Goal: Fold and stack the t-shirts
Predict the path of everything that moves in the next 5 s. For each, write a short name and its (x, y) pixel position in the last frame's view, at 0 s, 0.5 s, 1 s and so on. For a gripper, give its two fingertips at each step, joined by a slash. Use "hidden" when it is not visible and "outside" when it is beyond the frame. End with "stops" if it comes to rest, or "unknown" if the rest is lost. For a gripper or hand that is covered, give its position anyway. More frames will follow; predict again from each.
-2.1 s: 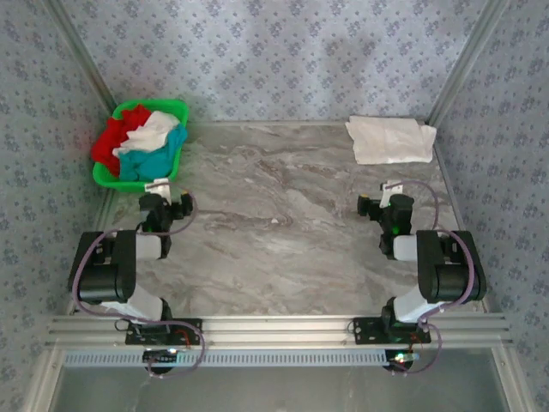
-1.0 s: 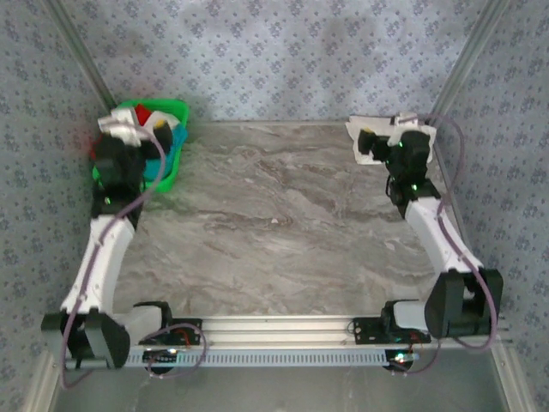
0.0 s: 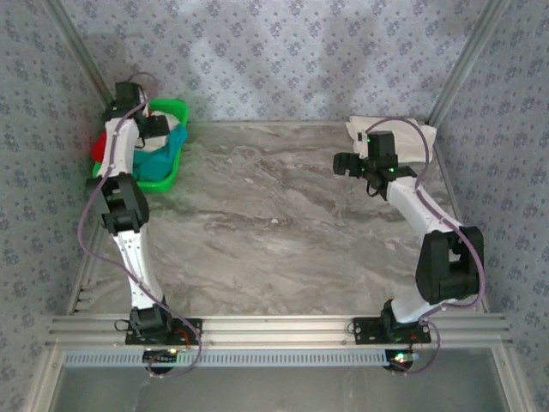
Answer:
teal t-shirt with star print: (154, 159) (154, 159) (154, 159) (154, 159) (153, 153) (149, 131) (156, 93) (225, 129) (288, 227) stops
robot's left gripper: (137, 135)/(161, 130) (142, 144)/(166, 139) (165, 141)/(184, 138) (171, 138)/(180, 137) (169, 135)/(170, 135) (132, 89)/(132, 89) (130, 26)/(130, 26) (207, 10)/(207, 10) (209, 156)/(231, 156) (230, 218)/(250, 221) (264, 256)/(278, 270)
robot's right gripper: (339, 161)/(368, 163) (340, 162)/(368, 163) (336, 163)/(363, 164) (335, 161)/(362, 162) (334, 161)/(362, 163) (334, 160)/(362, 161) (333, 155)/(362, 156) (352, 141)/(383, 145) (363, 153)/(393, 161) (360, 198)/(384, 209) (359, 208)/(375, 219)

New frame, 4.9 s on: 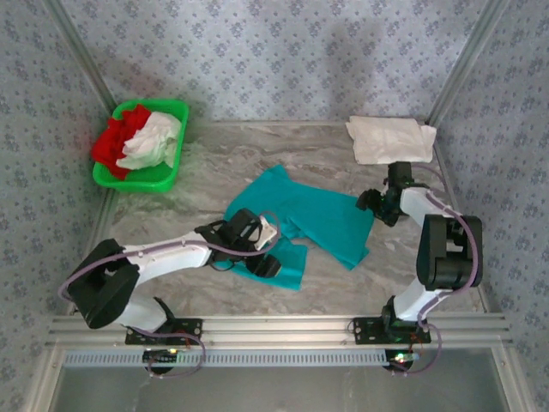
teal t-shirt with star print: (287, 227) (288, 227) (295, 219) (293, 216) (289, 216) (288, 215) (288, 213) (299, 203) (307, 198) stops
robot's left gripper: (262, 254)/(277, 267) (273, 265)/(275, 268) (253, 241)/(253, 241) (225, 226)/(225, 226) (217, 221)/(217, 221) (218, 218)/(218, 218) (218, 219)/(218, 220) (215, 196)/(216, 196) (210, 199)/(226, 206) (248, 239)/(261, 247) (244, 247)/(254, 252)
robot's right gripper: (361, 207)/(378, 218) (363, 212)/(364, 212) (378, 200)/(383, 204) (363, 197)/(371, 203) (369, 192)/(370, 193) (361, 208)/(370, 215) (360, 204)/(360, 205) (387, 164)/(387, 165) (391, 151)/(404, 162) (368, 201)/(383, 213) (349, 212)/(361, 221)

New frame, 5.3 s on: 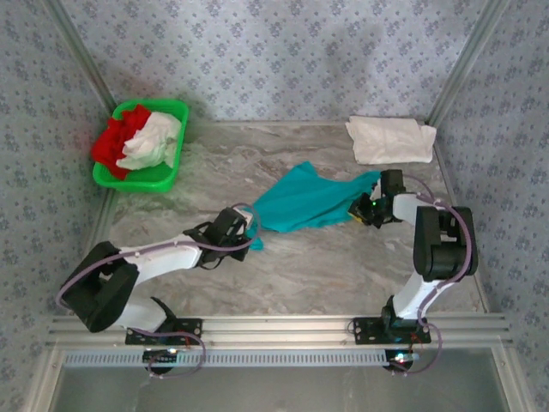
teal t-shirt with star print: (309, 201) (300, 204) (304, 203) (307, 201) (297, 199) (285, 184) (269, 187) (273, 182) (291, 178) (298, 181) (298, 181)
robot's left gripper: (244, 242)/(244, 242) (226, 212)/(226, 212) (249, 244)/(267, 256) (245, 239)/(246, 239) (201, 196)/(201, 196) (187, 171)/(187, 171) (153, 147)/(153, 147) (165, 76)/(165, 77) (203, 120)/(227, 127) (262, 146)/(286, 161) (303, 215)/(305, 216)
robot's right gripper: (350, 212)/(354, 215) (353, 204)/(353, 204) (353, 202)/(354, 203) (357, 205)/(357, 205) (359, 220)/(360, 220) (379, 170)/(380, 170) (397, 161)/(397, 161) (385, 147)/(386, 148) (359, 130)/(371, 154) (360, 171)/(375, 187) (380, 175)/(386, 182)

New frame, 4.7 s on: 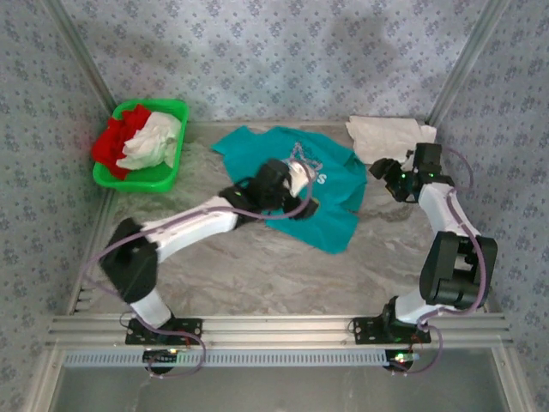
teal t-shirt with star print: (298, 181) (298, 181) (288, 182) (281, 185) (276, 187) (271, 190) (263, 205) (255, 220) (253, 221) stops
robot's left gripper: (299, 186)/(315, 201) (306, 206)/(306, 206) (279, 225)/(279, 225) (217, 232)/(218, 232) (277, 212)/(277, 212) (257, 234)/(257, 234) (215, 253)/(215, 253) (220, 246)/(220, 246) (215, 248)/(216, 248) (212, 249)/(212, 249) (206, 248)/(206, 248)
robot's right gripper: (372, 171)/(385, 186) (380, 175)/(386, 182) (373, 175)/(378, 181) (368, 185)/(373, 191) (365, 188)/(366, 188) (369, 183)/(369, 184) (358, 193)/(358, 193) (345, 222)/(351, 228) (336, 239)/(344, 246) (332, 241)/(335, 243) (356, 235)/(356, 236)

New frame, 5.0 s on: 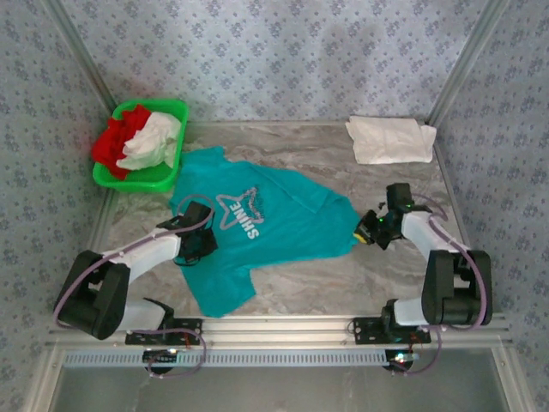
teal t-shirt with star print: (252, 224) (258, 225) (260, 226) (260, 226) (261, 225) (265, 221) (269, 218) (273, 215) (274, 215) (272, 206) (271, 198)
robot's left gripper: (206, 248)/(207, 248) (203, 248)/(207, 247) (194, 237)/(209, 232) (196, 249)/(210, 244) (195, 251)/(209, 246) (194, 250)/(207, 245) (193, 250)/(207, 245) (182, 223)/(204, 215) (208, 193)/(208, 193) (221, 175)/(221, 175) (225, 153)/(225, 153)
robot's right gripper: (355, 235)/(355, 236) (377, 227)/(390, 240) (318, 200)/(332, 199) (305, 221)/(317, 216) (314, 210)/(315, 210) (334, 171)/(335, 171) (337, 146)/(338, 146) (343, 122)/(369, 109) (333, 167)/(334, 167) (343, 179)/(343, 179) (343, 168)/(343, 168)

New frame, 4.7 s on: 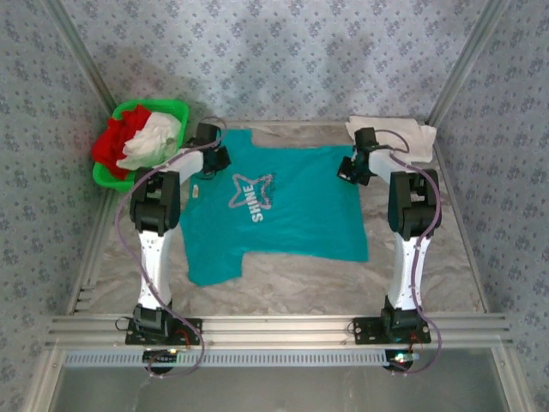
teal t-shirt with star print: (271, 202) (271, 196) (272, 190) stops
robot's left gripper: (223, 164)/(223, 164) (223, 151)/(224, 151) (181, 142)/(198, 134) (179, 260)/(194, 246) (191, 272)/(204, 259) (195, 267)/(206, 255) (196, 263)/(204, 256) (197, 258)/(205, 251) (202, 253)/(202, 253) (198, 243)/(198, 242) (195, 243)/(195, 243)
robot's right gripper: (344, 178)/(344, 178) (343, 160)/(344, 161) (348, 144)/(353, 146) (345, 210)/(353, 212) (334, 211)/(343, 212) (333, 212)/(341, 212) (332, 212)/(341, 213) (332, 213)/(341, 214) (336, 211)/(346, 212) (370, 226)/(377, 233) (360, 235)/(367, 243)

